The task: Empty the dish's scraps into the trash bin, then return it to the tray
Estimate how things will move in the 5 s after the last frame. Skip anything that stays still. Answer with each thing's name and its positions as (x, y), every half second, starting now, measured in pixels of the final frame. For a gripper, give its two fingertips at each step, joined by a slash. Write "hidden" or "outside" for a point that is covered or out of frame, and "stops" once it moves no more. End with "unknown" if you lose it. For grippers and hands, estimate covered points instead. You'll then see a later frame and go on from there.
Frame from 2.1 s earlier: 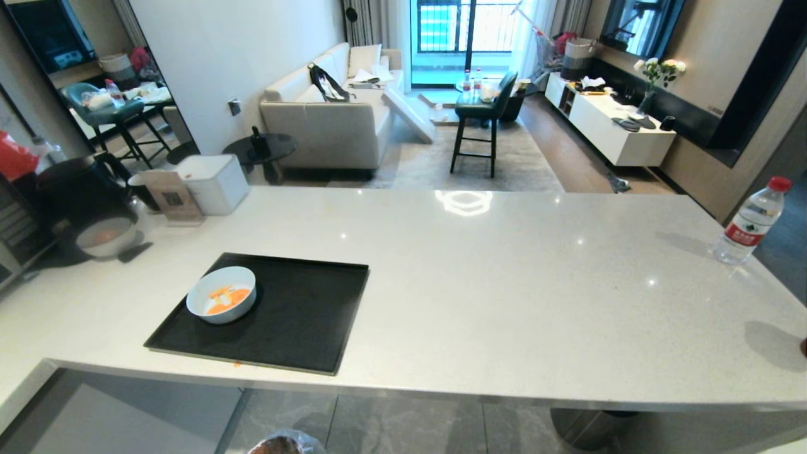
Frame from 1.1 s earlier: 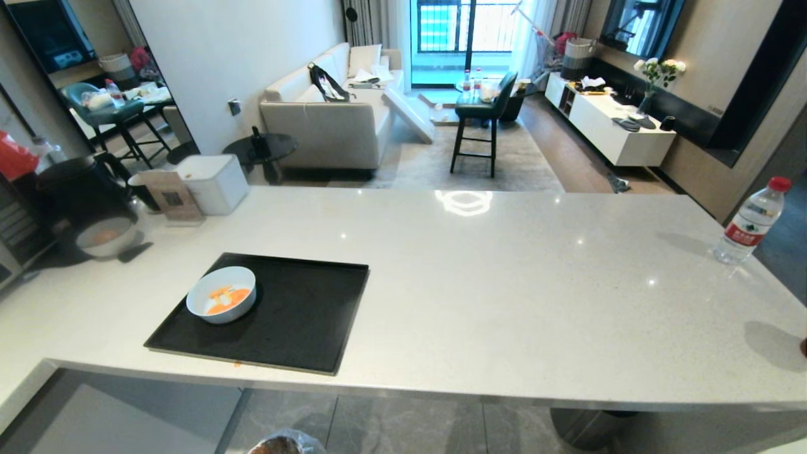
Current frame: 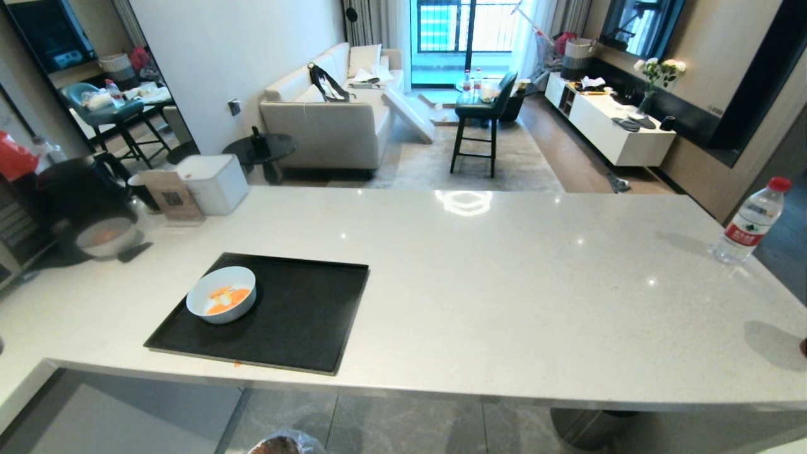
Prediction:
robot's left gripper: (4, 342)/(6, 342) (85, 248)/(87, 249) (144, 234)/(162, 234) (127, 259)/(169, 259) (121, 278)/(171, 275) (100, 275)/(156, 270) (91, 285)/(150, 278) (121, 287)/(176, 282) (130, 294)/(184, 290) (143, 293)/(196, 290) (156, 299)/(207, 298)

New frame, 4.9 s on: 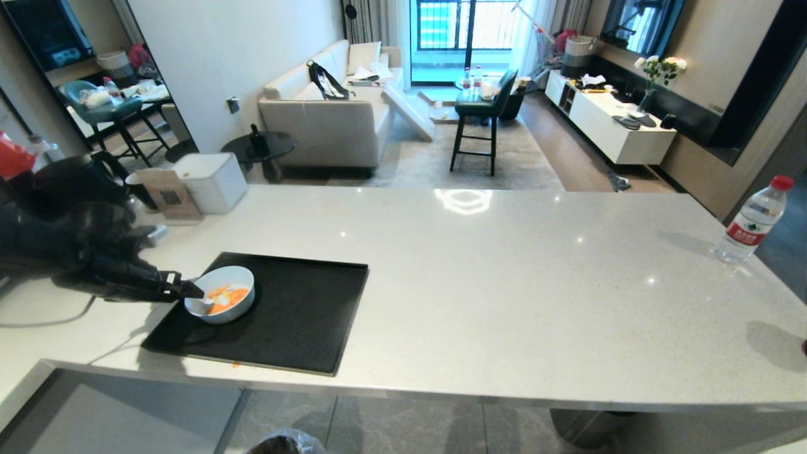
light blue bowl with food scraps: (222, 295) (222, 295) (217, 299) (213, 303) (205, 317) (197, 330) (184, 333) (149, 356) (106, 402) (94, 425) (116, 423)
robot's left gripper: (153, 297)/(205, 296) (174, 298)/(216, 298) (192, 299)/(195, 299) (189, 303)/(191, 304) (179, 320)/(181, 320) (170, 327)/(172, 327) (162, 330)/(164, 330) (99, 362)/(102, 362) (33, 415)/(36, 414) outside (63, 447)/(65, 446)

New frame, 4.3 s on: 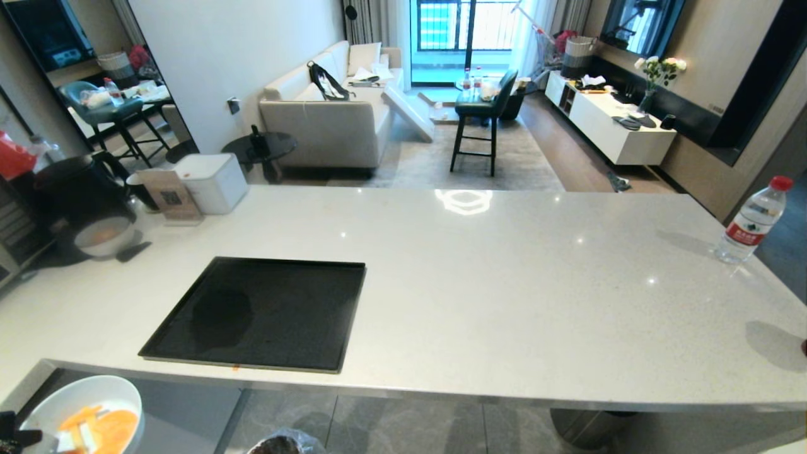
light blue bowl with food scraps: (83, 426) (105, 424) (128, 422) (149, 422) (170, 427) (191, 432) (193, 432) (185, 429) (177, 426) stops
robot's left gripper: (37, 441)/(40, 441) outside (77, 424)/(80, 423) (133, 417)/(136, 417) (178, 423)/(180, 424) (174, 436)/(176, 436) (157, 436)/(159, 436) (151, 432)/(153, 432) (145, 428)/(147, 428) stops

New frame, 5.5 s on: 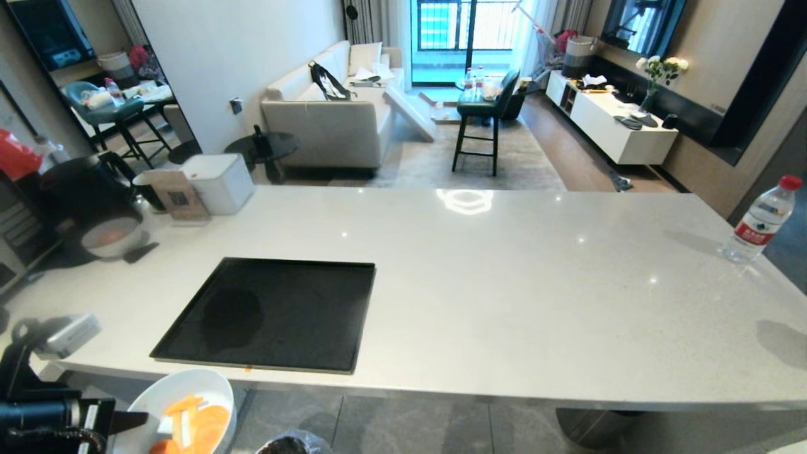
black rectangular tray: (275, 314) (317, 314) (322, 311) (328, 286) (335, 261) (334, 260) (334, 260) (334, 259) (332, 248) (329, 237) (325, 217)
robot's left gripper: (145, 420)/(147, 420) (143, 421)/(145, 421) (140, 420)/(143, 420) (138, 424)/(141, 423) (138, 425)/(140, 424) (137, 424)/(139, 423) (135, 427)/(137, 427) (135, 431)/(137, 431) (135, 437)/(137, 436) (133, 438)/(135, 438) (131, 445)/(133, 445)

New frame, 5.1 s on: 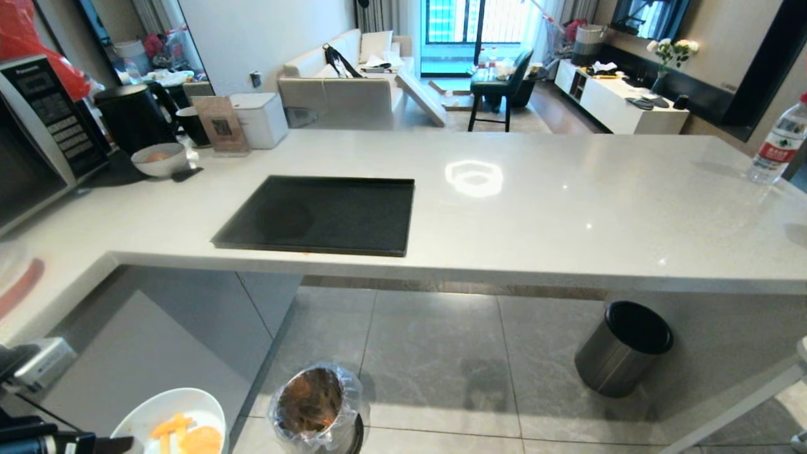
black rectangular tray: (324, 214) (315, 178) (305, 141) (298, 110) (296, 107) stops

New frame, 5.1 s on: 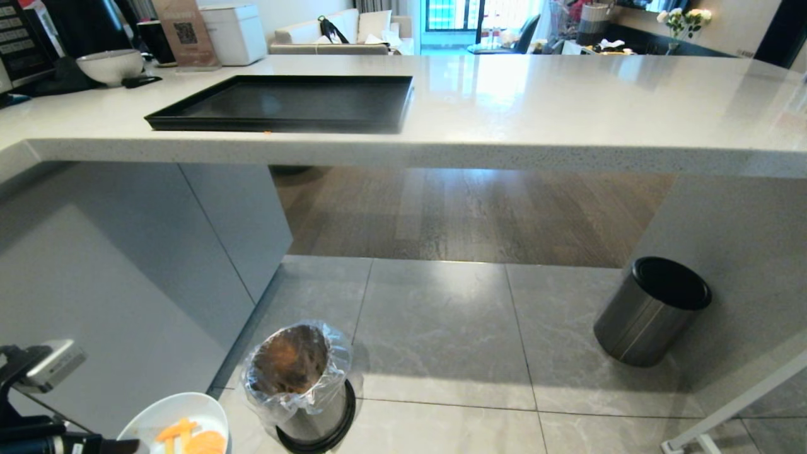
light blue bowl with food scraps: (171, 438) (171, 439) (170, 439) (173, 438) (175, 438) (176, 439) (178, 444) (182, 446) (184, 447) (185, 449) (191, 430)
black rectangular tray: (295, 103) (288, 102) (411, 98) (446, 98) (450, 98) (450, 97) (455, 81) (464, 44) (485, 14) (515, 1) hidden
robot's left gripper: (137, 447)/(139, 447) (136, 447)/(139, 447) (136, 446)/(138, 446) (137, 446)/(139, 446) (137, 444)/(139, 444) (140, 443)/(142, 443) (147, 446)/(149, 447) (150, 450)/(152, 450) (151, 449)/(153, 450) (152, 453)/(154, 453) (157, 431)/(159, 431)

